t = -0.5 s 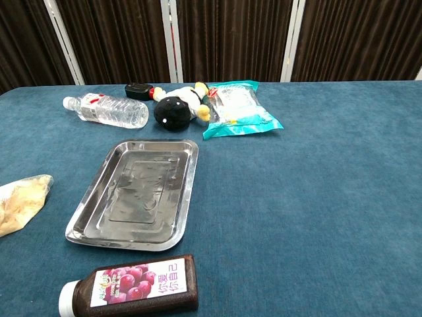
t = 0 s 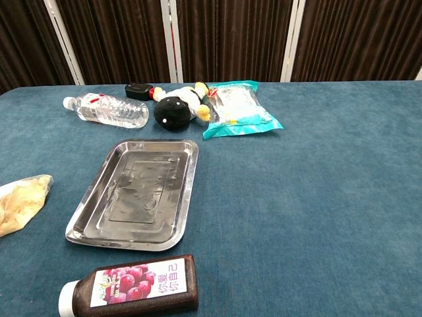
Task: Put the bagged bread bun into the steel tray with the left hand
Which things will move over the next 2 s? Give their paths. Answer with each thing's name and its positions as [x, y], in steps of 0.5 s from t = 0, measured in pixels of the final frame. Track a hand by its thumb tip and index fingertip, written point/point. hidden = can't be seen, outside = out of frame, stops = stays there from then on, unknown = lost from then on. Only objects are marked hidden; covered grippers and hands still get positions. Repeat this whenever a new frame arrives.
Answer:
bagged bread bun: [17, 205] [14, 207] [3, 183] [76, 145] [150, 209]
left robot hand: outside [0, 221]/[13, 184] outside [80, 149]/[79, 110] [68, 165]/[87, 89]

